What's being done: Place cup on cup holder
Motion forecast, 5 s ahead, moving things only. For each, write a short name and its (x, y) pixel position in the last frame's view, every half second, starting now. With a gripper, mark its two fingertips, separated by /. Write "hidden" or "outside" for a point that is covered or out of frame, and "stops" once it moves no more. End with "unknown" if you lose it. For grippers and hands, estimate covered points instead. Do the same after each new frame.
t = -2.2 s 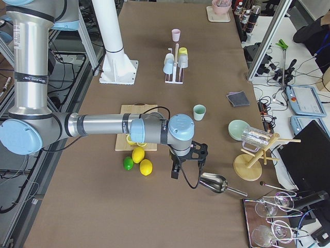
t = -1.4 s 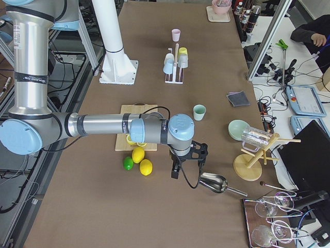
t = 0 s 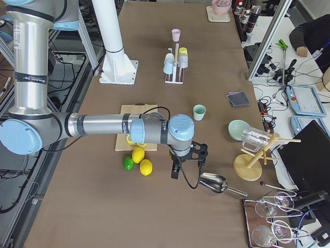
robot's left gripper: outside outside outside outside outside outside outside outside (190, 9)/(188, 15) (187, 23)/(184, 28) (184, 29)/(178, 32)
robot's right gripper: (180, 157)/(176, 175) (180, 157)/(176, 175) (180, 157)/(176, 175) (182, 154)/(179, 172) (186, 151)/(183, 169) (198, 133)/(197, 149) (204, 117)/(205, 131) (219, 103)/(219, 116) (216, 95)/(218, 106) (214, 102)/(217, 113) (212, 105)/(216, 115)

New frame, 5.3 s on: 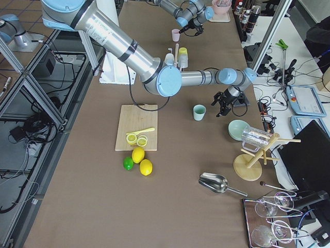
mint green cup: (199, 113) (199, 113) (199, 113) (199, 112) (198, 112) (198, 112) (198, 112) (198, 112) (200, 111) (203, 110) (206, 103)
robot's left gripper: (184, 30)/(178, 34) (182, 33)/(175, 37) (181, 34)/(175, 37) (180, 33)/(173, 36) (178, 32)/(172, 35) (176, 30)/(171, 33) (176, 27)/(171, 30) (175, 26)/(171, 29) (177, 29)/(172, 30) (181, 31)/(175, 33) (178, 34)/(172, 36)
robot's right gripper: (211, 107)/(216, 117) (208, 108)/(213, 119) (203, 106)/(207, 116) (199, 105)/(203, 115) (198, 107)/(202, 117) (197, 108)/(201, 119) (196, 109)/(200, 119) (194, 110)/(199, 120) (195, 112)/(198, 120) (198, 112)/(201, 119) (205, 103)/(209, 110)

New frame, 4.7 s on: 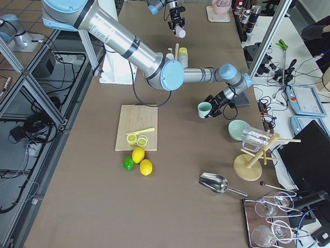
mint green cup: (204, 110) (207, 97) (210, 83) (213, 77) (215, 74) hidden (200, 47) (195, 48) (190, 50) hidden hidden
pink cup: (180, 32) (174, 33) (168, 34) (168, 35) (169, 37) (171, 40) (172, 42) (172, 46) (171, 51) stops
robot's left gripper: (181, 33)/(174, 35) (175, 34)/(168, 36) (169, 35)/(163, 37) (170, 35)/(164, 37) (171, 37)/(165, 40) (172, 39)/(166, 42) (175, 43)/(169, 46) (175, 44)/(170, 47) (175, 44)/(168, 47) (175, 35)/(168, 38) (181, 27)/(174, 30)
robot's right gripper: (201, 109)/(205, 116) (207, 95)/(211, 103) (210, 82)/(214, 89) (217, 73)/(222, 80) (216, 63)/(222, 71) (211, 47)/(217, 55) (197, 42)/(204, 48) (190, 44)/(197, 50) (186, 45)/(193, 51) (186, 48)/(193, 53) (186, 49)/(193, 54)

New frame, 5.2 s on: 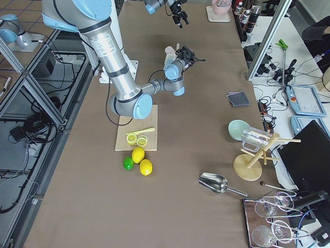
mint green cup: hidden hidden hidden (188, 57) hidden hidden hidden (184, 67) hidden hidden (184, 67)
robot's left gripper: (186, 26)/(179, 29) (189, 13)/(188, 18) outside/(184, 2) outside outside stops
robot's right gripper: (186, 50)/(193, 55) (186, 51)/(193, 57) (187, 52)/(193, 57) (186, 51)/(193, 57) (185, 54)/(192, 59) (184, 53)/(194, 61) (196, 53)/(206, 61) (224, 57)/(233, 66) (225, 63)/(230, 75) (208, 83)/(209, 93) (194, 102)/(192, 113)

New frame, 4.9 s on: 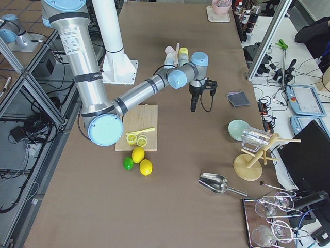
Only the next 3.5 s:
robot's right gripper: (196, 98)/(194, 109) (187, 121)/(185, 133) (177, 148)/(177, 164) (173, 159)/(172, 178) (170, 164)/(168, 183) stops

